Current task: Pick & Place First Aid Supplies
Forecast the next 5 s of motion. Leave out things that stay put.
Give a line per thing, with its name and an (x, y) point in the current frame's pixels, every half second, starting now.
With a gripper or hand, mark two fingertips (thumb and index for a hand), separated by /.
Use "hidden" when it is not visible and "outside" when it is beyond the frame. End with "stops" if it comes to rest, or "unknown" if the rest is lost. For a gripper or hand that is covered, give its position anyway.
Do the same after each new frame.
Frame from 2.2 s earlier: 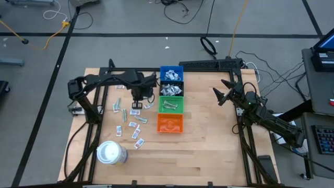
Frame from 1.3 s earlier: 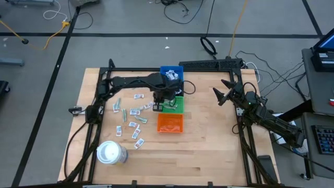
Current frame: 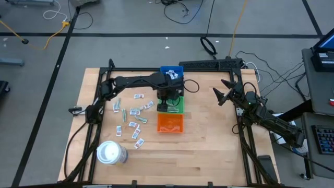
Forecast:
green-white sachet: hidden (136, 85) (136, 85) (136, 85) (136, 85) (136, 85) (136, 86) (136, 86) (134, 89) (133, 92) (148, 98)
robot's left gripper: (164, 96)/(163, 107) (157, 85)/(161, 95) (150, 76)/(155, 84) (139, 71)/(146, 77) (135, 74)/(142, 81) (133, 79)/(140, 86) (135, 84)/(142, 90) (137, 86)/(139, 88) (135, 87)/(135, 87) (134, 93)/(134, 93) (150, 101)/(150, 101)

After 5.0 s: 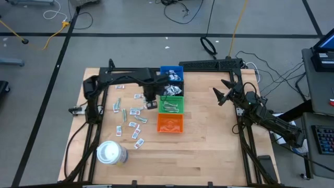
green-white sachet: (148, 98) hidden hidden hidden (172, 111) stops
human hand: outside outside outside outside outside outside outside (131, 187)/(111, 183) (124, 187)/(102, 187) stops
robot's left gripper: (150, 101)/(150, 101) (164, 102)/(164, 102) (171, 105)/(171, 105) (171, 103)/(172, 109) (169, 98)/(173, 107) (163, 87)/(171, 91) (152, 74)/(162, 73) (146, 73)/(156, 70) (141, 77)/(150, 72) (137, 82)/(146, 77) (134, 86)/(143, 81)

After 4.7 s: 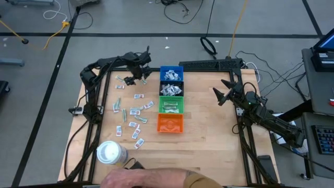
green-white sachet: (142, 80) (141, 80) (140, 82) hidden hidden hidden hidden hidden hidden (171, 105) (171, 105)
robot's left gripper: (135, 84)/(144, 80) (134, 87)/(143, 82) (136, 87)/(142, 84) (140, 86)/(141, 86) (137, 85)/(137, 85) (144, 91)/(144, 91) (161, 97)/(161, 97) (165, 101)/(165, 101) (169, 103)/(169, 104) (166, 92)/(169, 102) (159, 86)/(170, 90)

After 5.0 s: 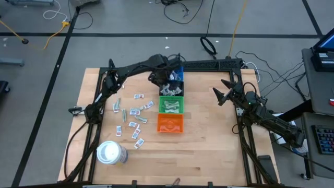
human hand: outside (135, 187)/(118, 187) (112, 187)/(94, 187) (99, 187)/(84, 187) (98, 187)/(83, 187) (100, 187)/(86, 187) (100, 187)/(86, 187) (100, 187)/(86, 187) outside outside outside
robot's left gripper: (159, 86)/(170, 90) (148, 78)/(159, 77) (140, 80)/(148, 72) (133, 81)/(140, 73) (125, 83)/(131, 75) (120, 85)/(126, 76) (120, 89)/(126, 81) (119, 89)/(125, 82) (122, 86)/(122, 86) (123, 85)/(123, 85) (123, 90)/(128, 87)

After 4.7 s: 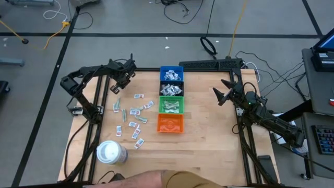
robot's left gripper: (124, 87)/(125, 86) (121, 87)/(127, 83) (117, 78)/(124, 77) (118, 80)/(124, 79) (119, 81)/(124, 81) (124, 83)/(124, 83) (128, 75)/(128, 75) (136, 90)/(136, 90) (146, 98)/(146, 98) (167, 101)/(167, 101) (170, 104)/(170, 104)

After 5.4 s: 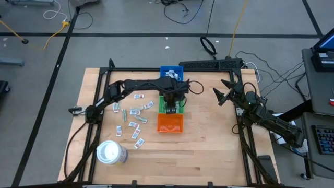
robot's left gripper: (170, 102)/(171, 106) (169, 98)/(170, 106) (157, 110)/(156, 118) (147, 113)/(145, 122) (145, 117)/(143, 125) (144, 121)/(144, 122) (143, 117)/(143, 117) (145, 111)/(145, 111) (164, 104)/(164, 104) (171, 104)/(171, 104) (174, 104)/(173, 108)

